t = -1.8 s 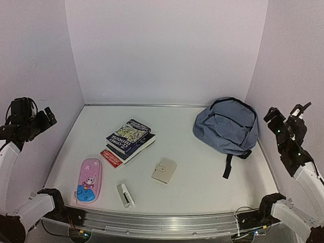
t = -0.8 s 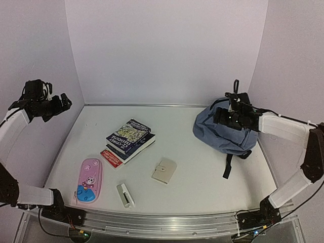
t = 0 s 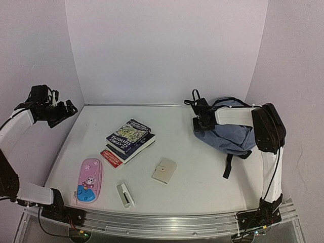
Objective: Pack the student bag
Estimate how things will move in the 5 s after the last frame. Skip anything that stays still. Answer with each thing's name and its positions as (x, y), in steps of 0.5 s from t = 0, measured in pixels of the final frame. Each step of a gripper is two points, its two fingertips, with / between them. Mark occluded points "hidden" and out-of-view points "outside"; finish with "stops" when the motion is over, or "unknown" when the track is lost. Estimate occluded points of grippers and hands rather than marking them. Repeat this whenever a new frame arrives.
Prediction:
blue backpack: (226, 127) (224, 135) (222, 144) (221, 149) (221, 149) (219, 150) (213, 153) (206, 157) (206, 157) (205, 157) (204, 153)
robot's left gripper: (62, 119)/(77, 110) (63, 121)/(78, 112) (63, 122)/(78, 113) (62, 121)/(77, 112) (62, 121)/(77, 113) (63, 123)/(78, 115) (63, 124)/(78, 116) (68, 123)/(82, 115) (72, 122)/(87, 115) stops
robot's right gripper: (199, 126)/(208, 125) (201, 137)/(201, 137) (203, 124)/(223, 126) (193, 119)/(208, 121) (197, 123)/(207, 125) (193, 124)/(198, 125) (179, 131)/(180, 130) (176, 140)/(194, 134) (210, 128)/(224, 135) (208, 142)/(218, 147) (211, 141)/(212, 141)

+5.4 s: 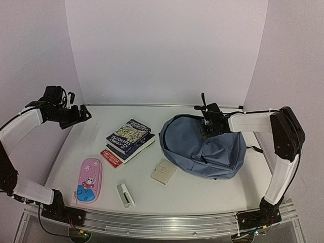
blue backpack: (202, 147) (202, 146) (201, 145) (201, 145) (205, 146) (203, 157) (199, 169) stops
robot's left gripper: (75, 122)/(91, 116) (77, 122)/(93, 117) (77, 122)/(93, 117) (77, 123)/(93, 117) (77, 124)/(93, 119) (80, 124)/(96, 119) (112, 135)/(128, 127) (147, 152)/(161, 146) (151, 155)/(162, 150) (154, 156)/(161, 153) (158, 154)/(159, 153)
robot's right gripper: (208, 131)/(208, 131) (198, 117)/(212, 115) (166, 117)/(182, 120) (158, 137)/(170, 137) (169, 131)/(170, 131) (175, 131)/(175, 131) (158, 151)/(176, 146) (174, 148)/(185, 148) (172, 150)/(179, 150) (176, 150)/(177, 150) (174, 148)/(174, 148)

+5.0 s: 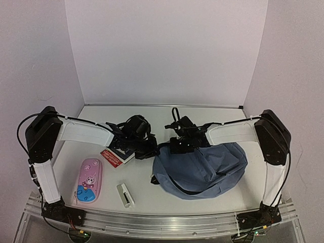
blue backpack: (199, 169) (200, 170) (200, 170) (199, 171) (197, 172) stops
robot's left gripper: (158, 154)/(159, 153) (160, 154)/(161, 153) (161, 154)/(161, 154) (155, 154)/(158, 153) (148, 148)/(153, 146) (149, 152)/(152, 151) (150, 153)/(156, 151) (152, 153)/(155, 151) (153, 152)/(153, 152) stops
robot's right gripper: (174, 148)/(174, 148) (171, 144)/(171, 144) (166, 146)/(166, 146) (162, 148)/(162, 148) (159, 150)/(159, 150) (160, 150)/(160, 150) (160, 150)/(160, 150) (160, 150)/(160, 150) (159, 151)/(159, 151) (155, 154)/(155, 154) (156, 156)/(156, 156)

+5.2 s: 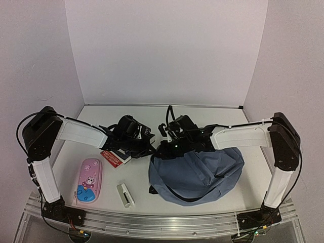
blue backpack: (195, 175) (195, 175) (195, 176) (194, 177) (195, 176) (195, 173) (193, 166) (190, 157) (189, 154) stops
robot's left gripper: (155, 151)/(155, 151) (152, 148)/(156, 145) (157, 152)/(163, 148) (162, 153)/(164, 152) (164, 152)/(164, 151) (165, 148)/(165, 148) (165, 142)/(165, 142) (164, 133)/(164, 133) (143, 128)/(156, 121) (149, 152)/(163, 144) (157, 152)/(159, 151)
robot's right gripper: (156, 156)/(156, 156) (155, 159)/(155, 159) (155, 159)/(155, 159) (155, 158)/(155, 158) (153, 161)/(153, 161) (153, 160)/(153, 160) (154, 156)/(154, 156) (157, 165)/(157, 165) (158, 161)/(158, 161) (158, 157)/(158, 157) (157, 157)/(157, 157)

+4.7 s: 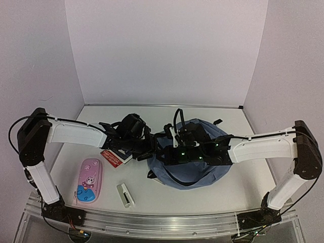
blue backpack: (189, 154) (189, 154) (187, 151) (184, 146) (185, 144) (185, 144) (185, 144) (185, 144) (176, 147) (171, 148) (170, 147)
beige wallet with snap closure: (164, 172) (164, 172) (164, 172) (164, 172) (164, 172) (164, 172) (164, 172) (164, 172) (160, 175) (158, 177) (158, 177)
robot's left gripper: (152, 156)/(163, 150) (159, 150)/(159, 150) (155, 140)/(156, 140) (152, 129)/(152, 128) (148, 124)/(153, 123) (139, 133)/(154, 128) (150, 146)/(157, 143) (152, 145)/(152, 145) (137, 143)/(137, 143) (128, 142)/(129, 142) (128, 141)/(128, 141)
robot's right gripper: (157, 157)/(157, 157) (157, 157)/(157, 157) (158, 157)/(158, 157) (160, 158)/(160, 158) (160, 163)/(160, 163) (157, 161)/(157, 161) (156, 162)/(156, 162) (157, 161)/(157, 161) (163, 159)/(163, 159) (168, 164)/(168, 164) (174, 162)/(174, 162)

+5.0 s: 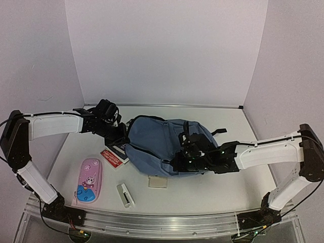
robot's left gripper: (128, 141)/(128, 141) (125, 141)/(125, 141) (127, 142)/(127, 141) (134, 149)/(142, 146) (124, 140)/(133, 134) (130, 147)/(137, 143) (132, 146)/(134, 144) (131, 148)/(132, 148) (131, 149)/(131, 149) (130, 151)/(130, 151) (129, 152)/(130, 152)
robot's right gripper: (173, 163)/(173, 163) (180, 165)/(180, 165) (188, 163)/(188, 163) (178, 146)/(192, 146) (155, 149)/(169, 149) (149, 153)/(163, 153) (148, 155)/(162, 155) (140, 158)/(154, 157) (135, 164)/(151, 161) (134, 150)/(151, 149) (130, 148)/(144, 148)

